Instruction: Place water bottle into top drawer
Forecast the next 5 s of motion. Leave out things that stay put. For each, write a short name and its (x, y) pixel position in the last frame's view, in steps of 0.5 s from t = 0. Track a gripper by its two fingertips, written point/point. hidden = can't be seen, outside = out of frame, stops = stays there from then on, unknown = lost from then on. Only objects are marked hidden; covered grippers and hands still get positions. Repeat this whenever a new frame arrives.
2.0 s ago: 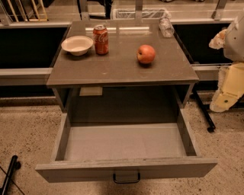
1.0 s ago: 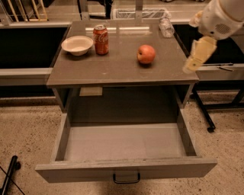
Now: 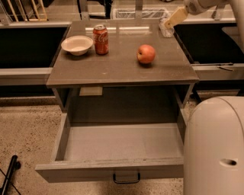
robot gripper: (166, 26)/(184, 1) (167, 19)/(186, 0) (164, 20)/(184, 2) (159, 23)/(180, 6) (157, 27)/(178, 12) (155, 28)/(177, 16) (154, 30)/(175, 19) (154, 33)/(175, 22) (154, 35)/(174, 24) (159, 34)/(173, 27) (162, 32)/(172, 29)

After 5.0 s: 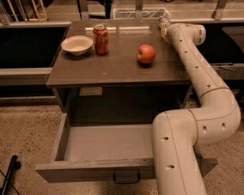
clear plastic water bottle: (166, 26) (162, 25) (157, 23) (154, 23) (152, 24) (150, 21) (149, 16) (151, 13) (156, 5) (154, 16) (149, 25)
robot gripper: (162, 32)/(172, 29) (160, 32)/(170, 26) (157, 29)/(166, 23) (155, 28)/(163, 21) (153, 29)/(161, 21) (153, 26)/(161, 17) (152, 22)/(161, 13) (156, 20)/(164, 10) (162, 14)/(170, 2) (161, 25)/(168, 15) (156, 33)/(163, 22)

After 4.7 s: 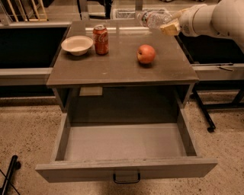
clear plastic water bottle: (154, 19) (146, 28) (131, 39) (120, 53) (124, 69) (130, 79) (132, 85) (130, 94) (130, 113) (128, 121) (127, 122)
robot gripper: (161, 28)/(167, 19) (154, 35)/(161, 24) (144, 47)/(149, 33) (138, 60)/(141, 45) (144, 74)/(144, 57) (152, 82)/(150, 65) (153, 88)/(151, 70) (149, 97)/(148, 80) (145, 116)/(144, 101) (142, 124)/(140, 109) (142, 126)/(140, 110)

